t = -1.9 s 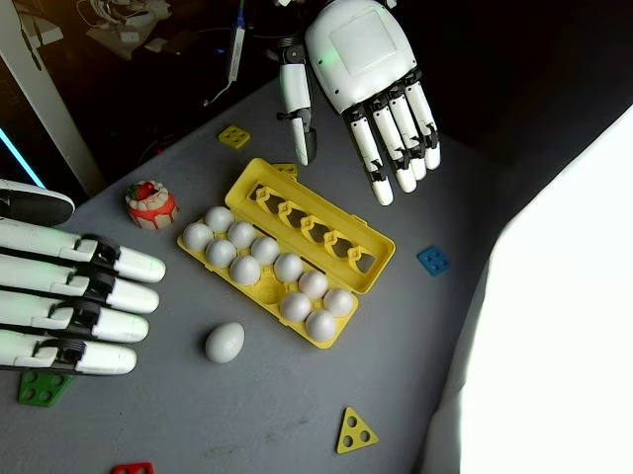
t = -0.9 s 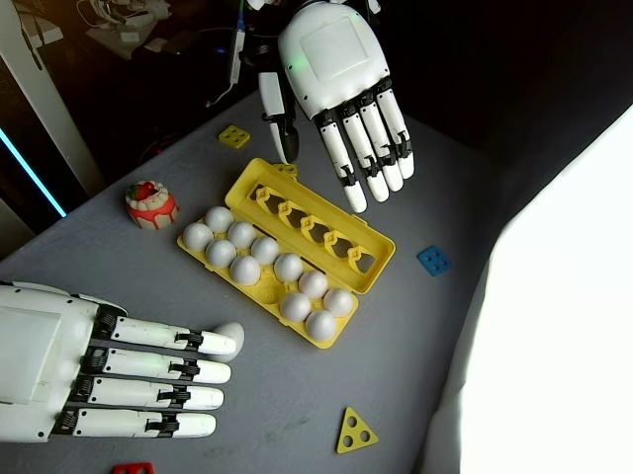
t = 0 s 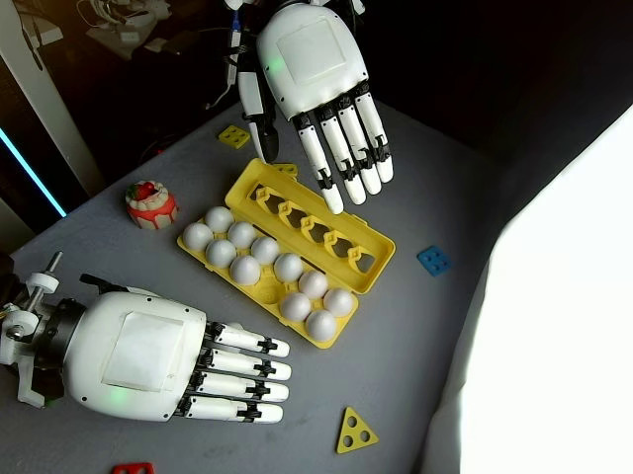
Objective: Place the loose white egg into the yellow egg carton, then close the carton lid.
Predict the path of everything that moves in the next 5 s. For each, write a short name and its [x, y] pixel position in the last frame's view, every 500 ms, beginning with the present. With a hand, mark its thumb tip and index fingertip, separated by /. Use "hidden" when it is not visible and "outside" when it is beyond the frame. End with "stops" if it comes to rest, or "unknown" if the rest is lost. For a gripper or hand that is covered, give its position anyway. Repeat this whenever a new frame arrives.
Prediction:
white egg: [225, 342] [225, 342] [225, 342] [225, 342] [225, 342] [225, 342] [223, 342] [231, 323] [246, 291] [258, 272] [264, 270]
left robot hand: [173, 308]/[289, 350] [178, 311]/[282, 348] [184, 315]/[278, 349] [193, 321]/[280, 355] [198, 321]/[278, 354] [206, 325]/[268, 355] [210, 329]/[257, 355] [219, 311]/[263, 339] [236, 280]/[278, 310] [248, 260]/[290, 292] [254, 258]/[295, 290]
right robot hand: [267, 163]/[337, 213] [275, 163]/[349, 211] [281, 164]/[359, 209] [278, 166]/[357, 210] [269, 171]/[345, 216] [271, 176]/[352, 214] [269, 177]/[351, 212] [272, 175]/[353, 210] [281, 173]/[360, 208] [286, 172]/[364, 207] [285, 172]/[365, 206]

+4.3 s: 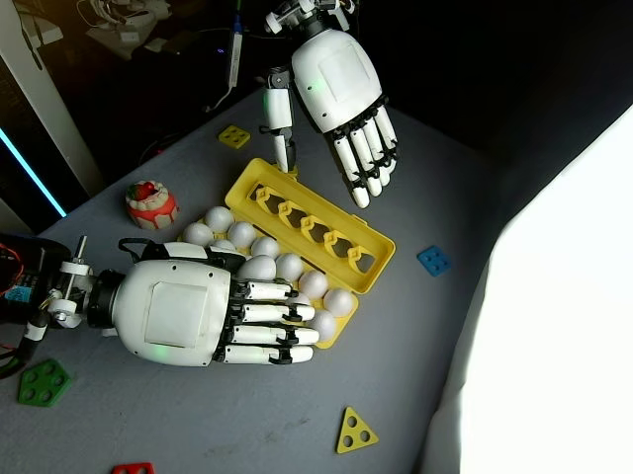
white egg: [255, 273] [261, 271] [267, 269] [273, 268] [273, 277] [269, 288] stops
left robot hand: [245, 261]/[288, 293] [252, 258]/[293, 291] [258, 256]/[298, 288] [264, 255]/[303, 289] [268, 251]/[315, 292] [245, 255]/[305, 308] [182, 279]/[253, 351] [110, 306]/[190, 388] [44, 337]/[127, 420] [23, 355]/[107, 443] [26, 356]/[108, 448]
right robot hand: [286, 172]/[364, 207] [285, 172]/[364, 207] [285, 172]/[365, 206] [285, 172]/[365, 206] [285, 172]/[364, 206] [293, 174]/[367, 203] [315, 180]/[373, 198] [322, 189]/[368, 201] [310, 201]/[351, 212] [304, 209]/[344, 215] [298, 211]/[339, 213]

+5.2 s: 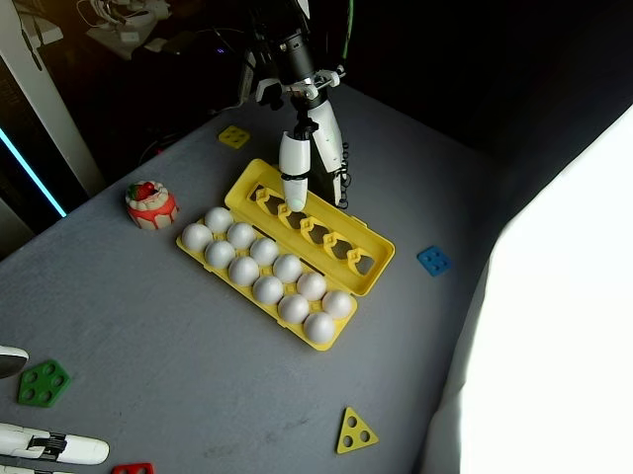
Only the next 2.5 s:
yellow egg carton: [285, 255] [284, 260] [277, 268] [270, 276] [263, 283] [264, 281]
right robot hand: [296, 211]/[336, 211] [298, 212]/[342, 221] [249, 213]/[304, 234] [201, 214]/[265, 246] [152, 214]/[226, 259] [174, 207]/[258, 257]

